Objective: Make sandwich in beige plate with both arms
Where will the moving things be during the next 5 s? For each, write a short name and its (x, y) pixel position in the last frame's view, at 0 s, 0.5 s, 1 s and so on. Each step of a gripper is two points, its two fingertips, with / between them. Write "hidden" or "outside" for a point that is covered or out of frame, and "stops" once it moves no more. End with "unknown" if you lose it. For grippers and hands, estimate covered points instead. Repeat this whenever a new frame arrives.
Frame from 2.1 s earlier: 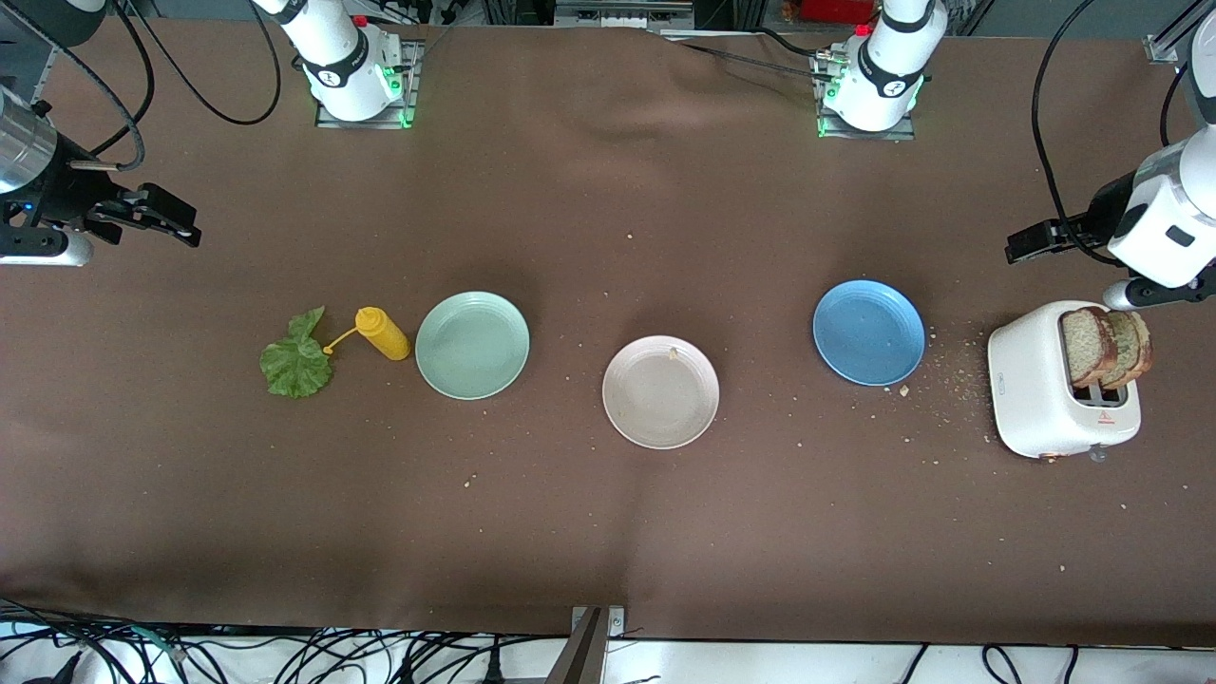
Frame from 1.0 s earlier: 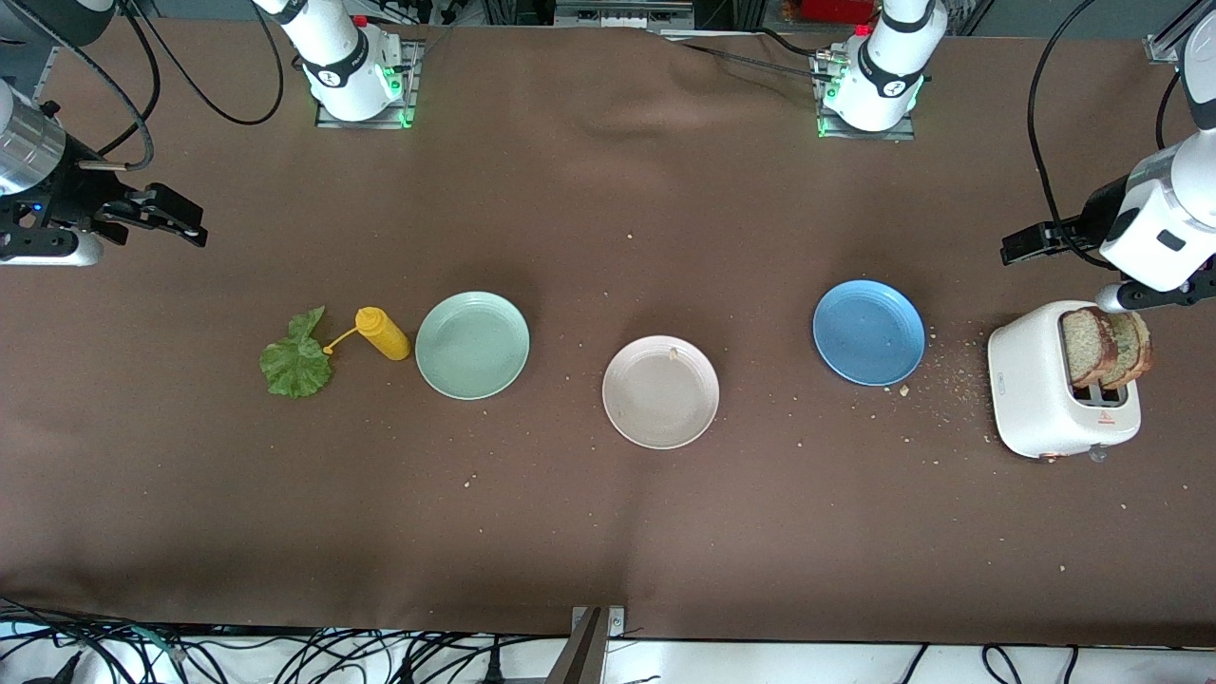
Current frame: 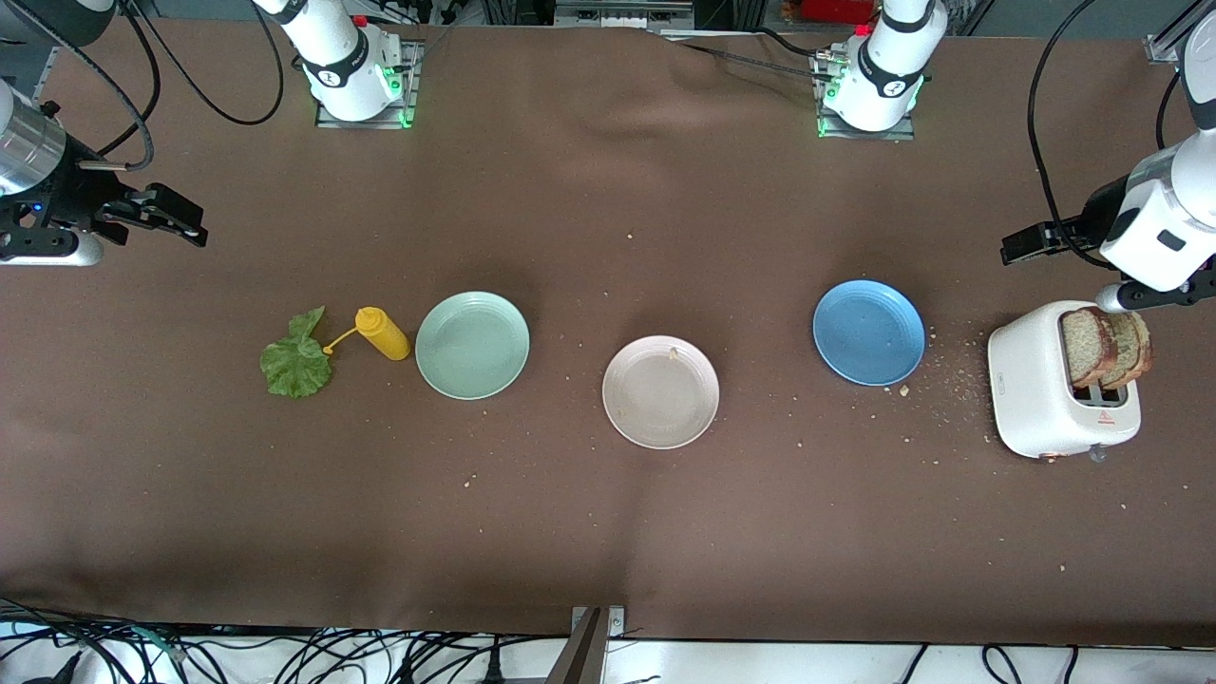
robot's left gripper: (1004, 256)/(1075, 245) (1004, 256)/(1075, 245) (1004, 256)/(1075, 245) (1004, 256)/(1075, 245) (1004, 256)/(1075, 245) (1004, 256)/(1075, 245) (1004, 256)/(1075, 245) (999, 255)/(1067, 242) (1054, 270)/(1122, 265) (1059, 316)/(1125, 318) (1052, 346)/(1106, 348)
robot's right gripper: (126, 239)/(200, 241) (127, 239)/(200, 241) (127, 239)/(200, 241) (127, 239)/(200, 241) (127, 239)/(200, 241) (127, 239)/(200, 241) (134, 239)/(207, 240) (149, 239)/(221, 239) (158, 243)/(229, 241) (163, 264)/(227, 239) (205, 299)/(244, 257)

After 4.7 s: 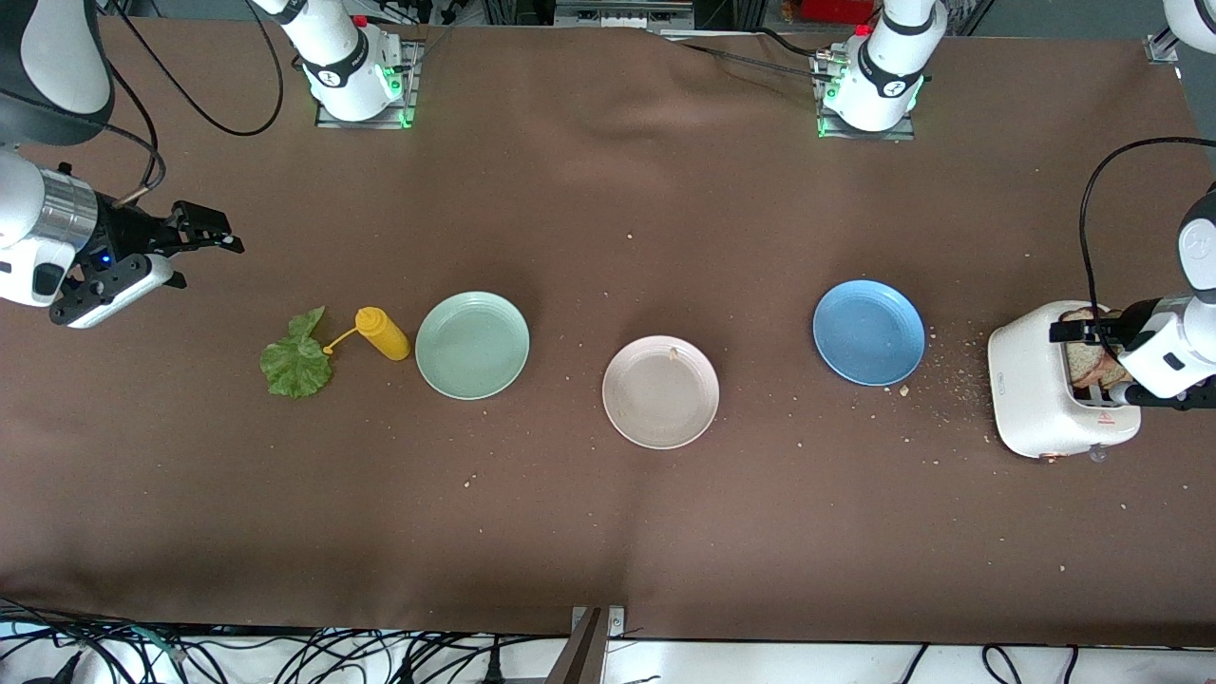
bread slice: (1089, 348) (1068, 336) (1048, 325) (1028, 313) (821, 335) (673, 363) (658, 382) (665, 392) stops
yellow mustard bottle: (382, 334) (382, 334) (382, 334) (382, 334) (382, 334) (382, 334) (382, 336) (375, 335) (359, 340) (403, 339) (465, 335)
robot's left gripper: (1052, 337)/(1116, 339) (1072, 346)/(1104, 347) (1125, 338)/(1133, 338) (1045, 304)/(1051, 305) (833, 321)/(837, 322) (679, 359)/(682, 360) (652, 380)/(665, 381) (711, 399)/(753, 402) (905, 367)/(954, 368) (1021, 326)/(1089, 325) (1053, 321)/(1123, 315)
robot's right gripper: (185, 282)/(238, 249) (226, 313)/(254, 264) (266, 342)/(275, 289) (311, 369)/(316, 315) (345, 368)/(348, 317) (384, 359)/(381, 309) (392, 346)/(391, 320) (386, 332)/(385, 327) (370, 338)/(369, 333) (414, 352)/(414, 346) (501, 361)/(503, 357)

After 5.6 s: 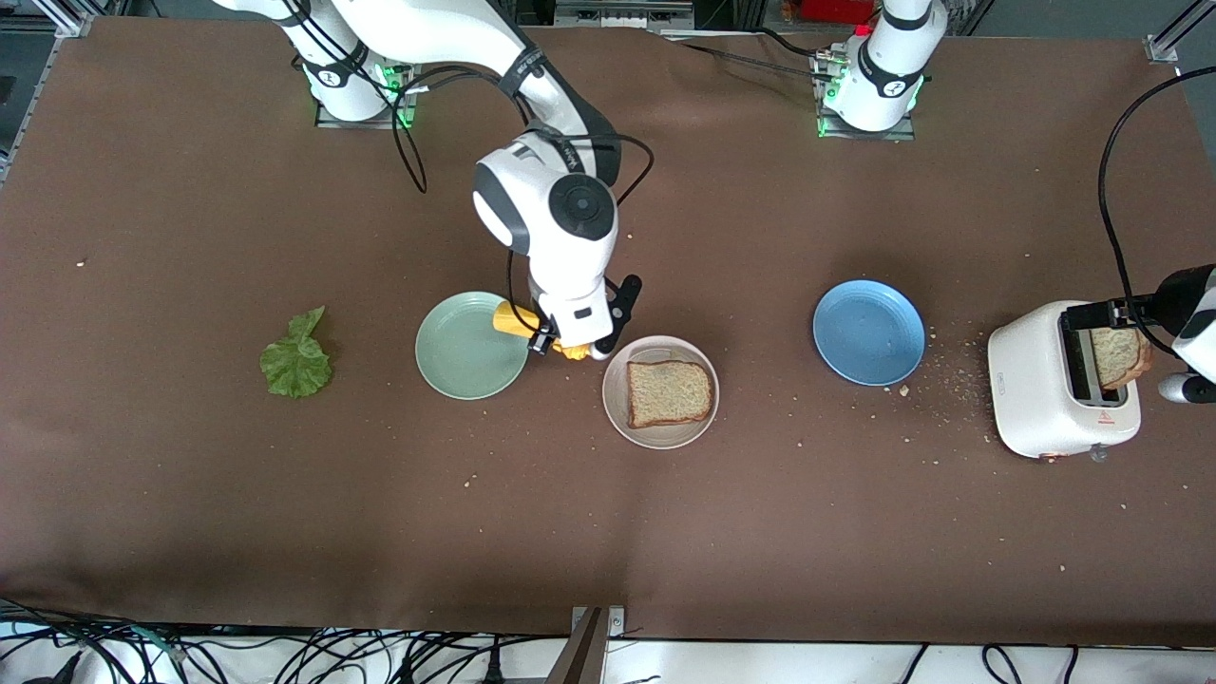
yellow mustard bottle: (540, 331) (554, 331) (557, 336) (539, 340) (546, 369) (457, 366) (380, 344) (375, 337) stops
robot's right gripper: (547, 340)/(549, 337) (561, 340)/(562, 339) (560, 345)/(560, 343) (546, 348)/(547, 346) (540, 363)/(542, 360) (472, 362)/(472, 359) (387, 337)/(386, 335) (384, 332)/(383, 331) (387, 333)/(384, 323) (381, 353)/(367, 308) (335, 364)/(324, 315)

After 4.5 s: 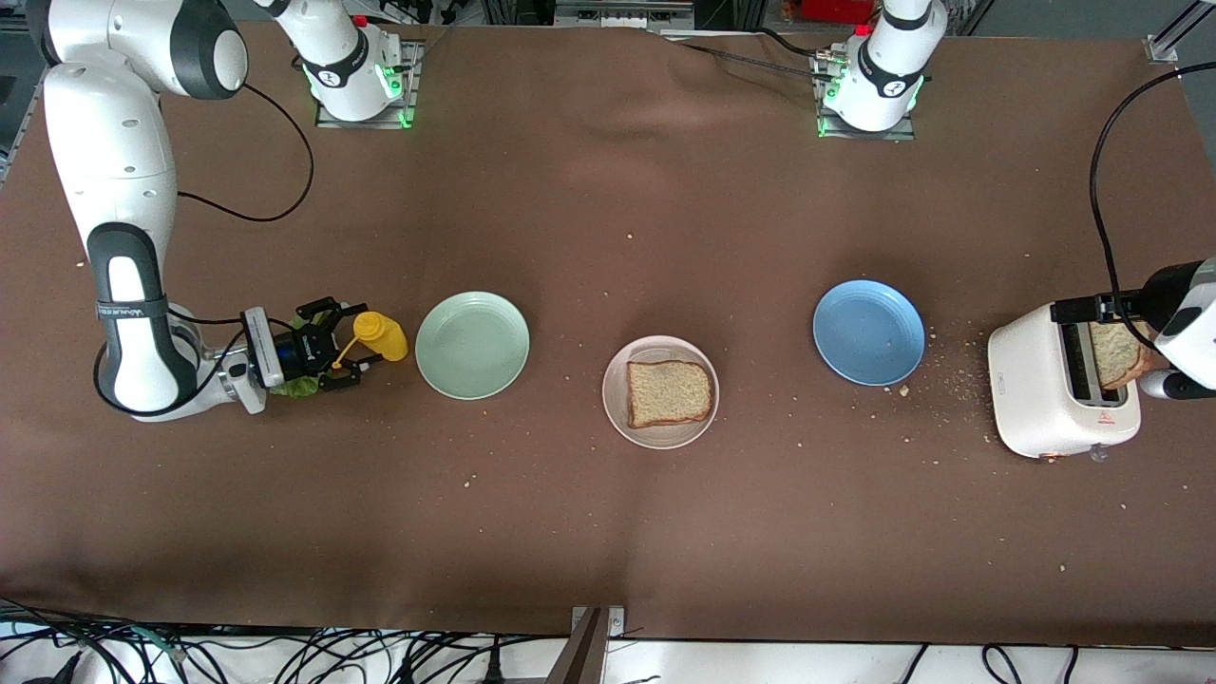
green lettuce leaf: (296, 359) (296, 359) (296, 359) (296, 359) (296, 359) (294, 359) (288, 360) (268, 343) (282, 326) (409, 337) (537, 349)
robot's left gripper: (1053, 312)/(1125, 307) (1053, 312)/(1125, 307) (1053, 312)/(1125, 307) (1053, 312)/(1124, 307) (1052, 312)/(1124, 307) (1052, 312)/(1124, 307) (1052, 312)/(1124, 307) (1051, 312)/(1123, 307) (1050, 312)/(1122, 307) (1050, 311)/(1121, 307) (1082, 310)/(1158, 301)
robot's right gripper: (381, 353)/(367, 308) (335, 364)/(324, 315) (268, 366)/(271, 319) (235, 367)/(264, 334) (250, 371)/(290, 350) (276, 362)/(298, 352) (277, 359)/(279, 358) (232, 350)/(233, 349) (247, 304)/(249, 303) (413, 281)/(415, 280) (556, 311)/(558, 312)

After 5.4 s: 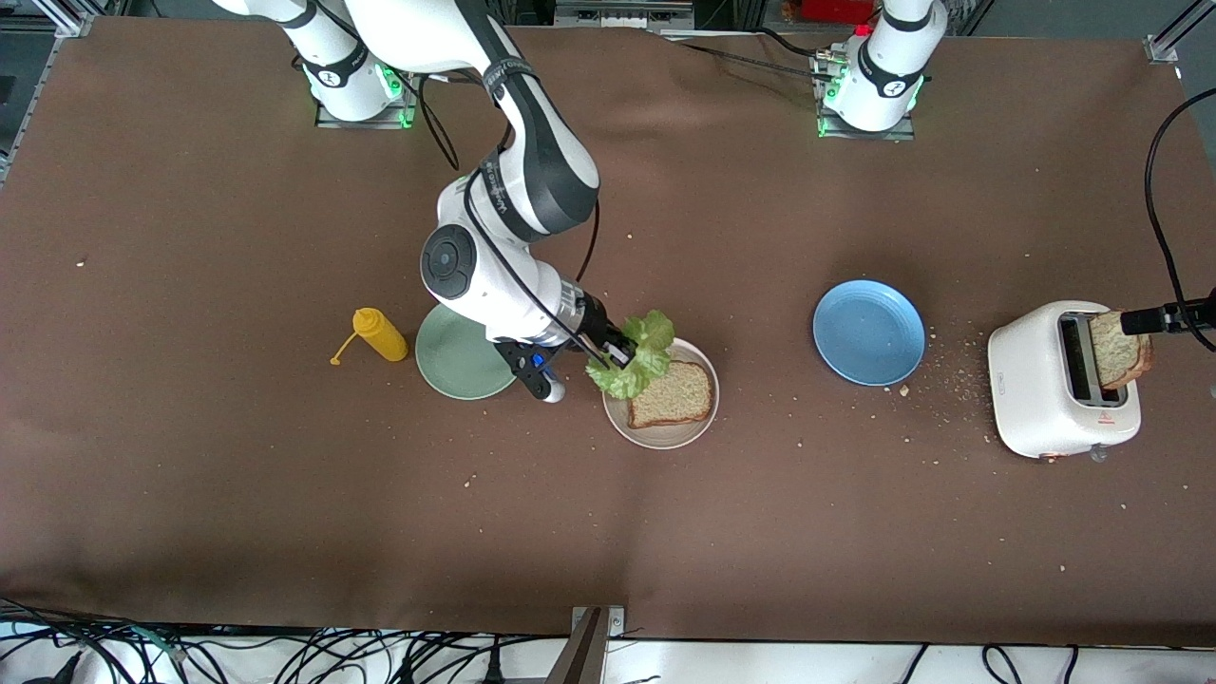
bread slice: (1119, 350) (1119, 350) (1119, 350) (1141, 335) (1110, 314) (922, 323) (725, 351) (661, 370) (661, 376) stops
green lettuce leaf: (633, 357) (661, 373) (670, 382) (663, 381) stops
robot's left gripper: (1124, 323)/(1205, 313) (1104, 354)/(1173, 355) (1094, 346)/(1133, 348) (1139, 329)/(1146, 330) (1165, 287)/(1172, 288) (926, 313)/(929, 315) (704, 336)/(708, 336) (662, 368)/(665, 368) (648, 363)/(659, 363) (689, 382)/(729, 381) (862, 377)/(909, 373)
robot's right gripper: (628, 347)/(629, 348) (667, 374)/(668, 376) (663, 383)/(663, 384) (656, 367)/(668, 388) (619, 340)/(649, 377) (535, 328)/(577, 363) (415, 314)/(469, 340) (329, 308)/(391, 326) (246, 286)/(315, 298) (187, 262)/(254, 262) (149, 220)/(225, 220)

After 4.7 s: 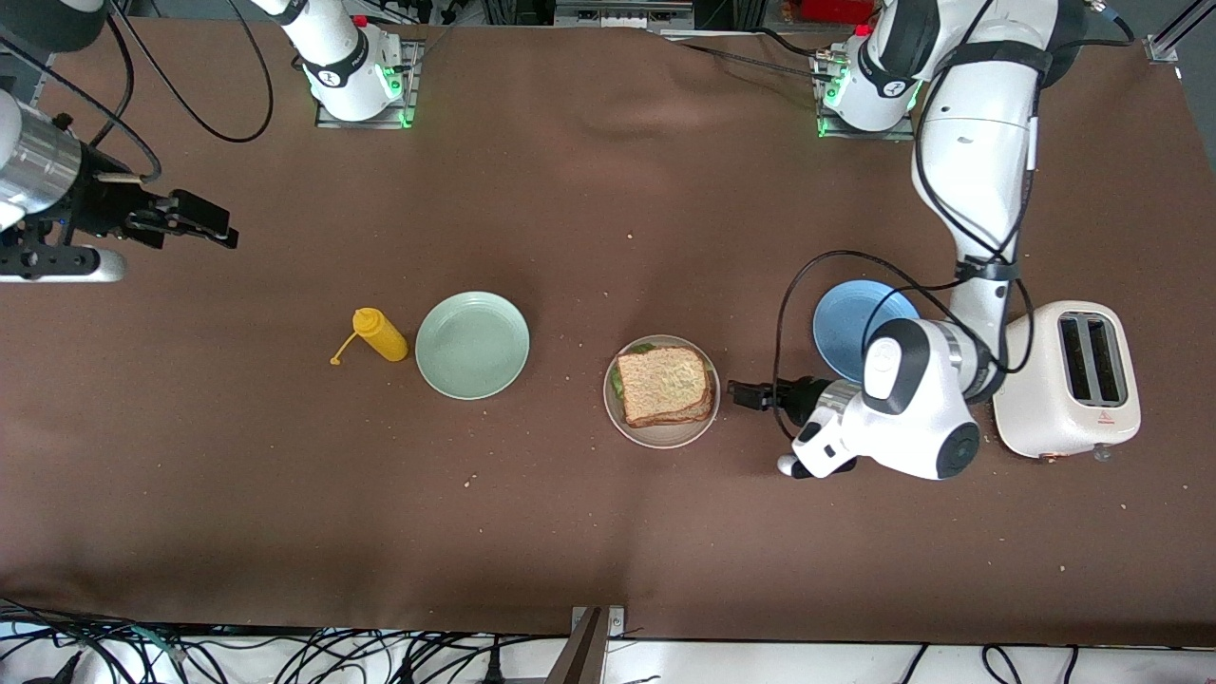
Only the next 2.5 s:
robot's left gripper: (734, 384)/(776, 382) (919, 364)/(970, 358) (1016, 313)/(1088, 305) (1056, 303)/(1135, 294) (1061, 233)/(1144, 227) (1038, 233)/(1119, 229)
robot's right gripper: (161, 240)/(230, 240) (159, 238)/(236, 238) (145, 253)/(220, 256) (139, 252)/(211, 255) (137, 232)/(211, 234) (139, 236)/(212, 239)

